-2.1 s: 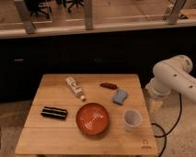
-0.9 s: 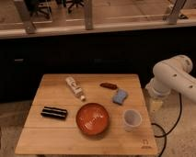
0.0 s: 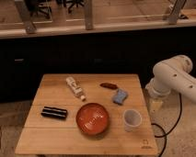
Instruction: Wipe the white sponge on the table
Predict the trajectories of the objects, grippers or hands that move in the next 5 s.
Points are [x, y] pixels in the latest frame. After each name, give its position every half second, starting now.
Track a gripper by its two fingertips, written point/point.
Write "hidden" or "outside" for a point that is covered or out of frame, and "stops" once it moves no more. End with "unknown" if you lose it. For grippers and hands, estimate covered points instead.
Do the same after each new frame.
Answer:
robot's right gripper: [151, 112]/[145, 90] [151, 112]/[145, 90] [151, 112]/[145, 90] [151, 112]/[145, 90] [151, 112]/[145, 90] [147, 107]/[140, 86] [143, 103]/[136, 83] [140, 100]/[132, 81] [137, 98]/[128, 80] [135, 97]/[125, 80] [133, 96]/[122, 80]

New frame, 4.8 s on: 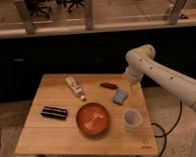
robot's right gripper: [132, 96]/[122, 80] [131, 96]/[120, 80] [131, 95]/[119, 80] [130, 95]/[118, 81] [129, 95]/[117, 81] [128, 96]/[116, 82] [128, 97]/[116, 84] [129, 98]/[117, 85] [128, 99]/[116, 86] [128, 100]/[116, 88] [127, 100]/[115, 88]

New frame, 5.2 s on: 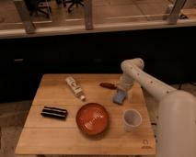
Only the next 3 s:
blue sponge: [120, 97] [120, 97] [120, 97] [120, 97] [121, 96] [123, 96] [125, 95]
robot's right gripper: [127, 100]/[115, 88] [127, 100]/[115, 88] [127, 100]/[115, 89] [126, 100]/[115, 90] [124, 96]/[120, 92] [125, 94]/[124, 93] [128, 93]/[127, 93]

